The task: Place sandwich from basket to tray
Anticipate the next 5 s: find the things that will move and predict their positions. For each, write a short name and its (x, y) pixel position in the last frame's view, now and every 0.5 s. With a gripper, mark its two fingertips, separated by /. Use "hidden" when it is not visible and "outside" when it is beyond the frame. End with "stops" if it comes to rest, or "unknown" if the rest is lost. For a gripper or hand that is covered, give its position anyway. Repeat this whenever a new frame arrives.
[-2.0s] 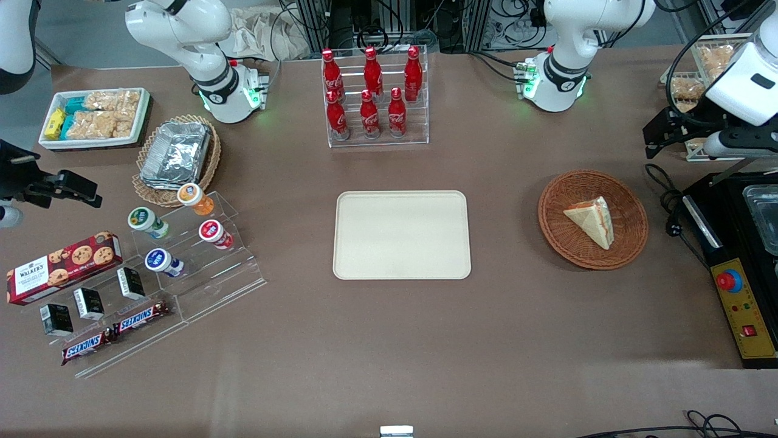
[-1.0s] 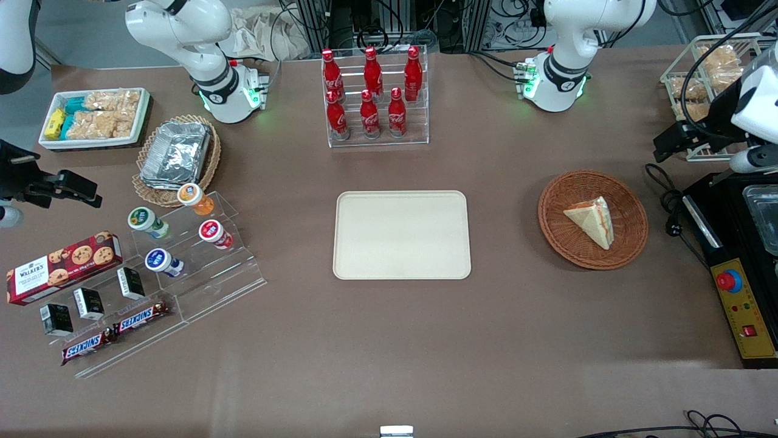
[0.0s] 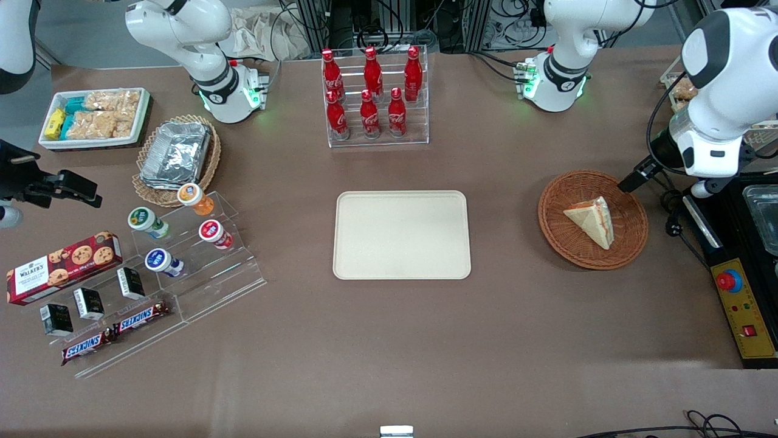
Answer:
triangular sandwich: (592, 221) (592, 221) (592, 221) (592, 221) (592, 221) (593, 221) (602, 216) (617, 199) (632, 178) (635, 164) (559, 188)
gripper: (623, 189)/(648, 165) (612, 204)/(631, 179) (600, 215)/(616, 191) (592, 219)/(607, 195) (588, 219)/(599, 203) (590, 217)/(596, 208) (595, 213)/(600, 207) (625, 192)/(632, 186) (670, 164)/(679, 158) (622, 145)/(634, 141) (523, 153)/(535, 149)

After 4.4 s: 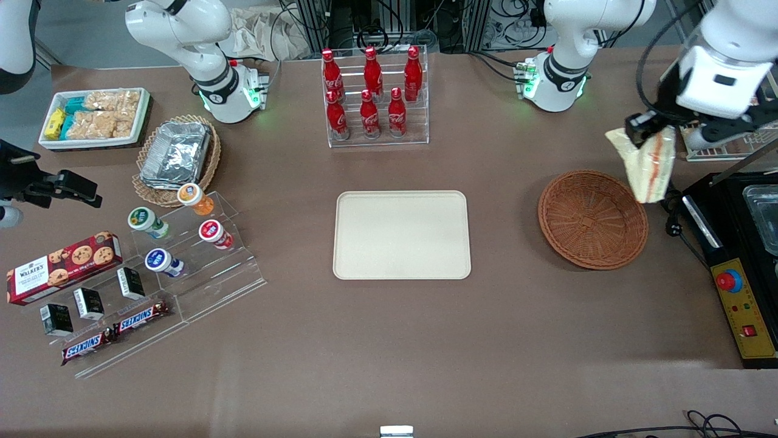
triangular sandwich: (646, 161) (569, 185) (493, 208) (458, 223) (454, 230) (450, 237) stops
gripper: (633, 147)/(645, 142) (538, 148)/(550, 145) (471, 182)/(481, 180) (444, 206)/(454, 205) (445, 220)/(453, 219) (445, 229)/(453, 229) (437, 230)/(460, 228) (432, 232)/(463, 228) (434, 233)/(467, 226) (457, 219)/(497, 204) (539, 202)/(582, 181)

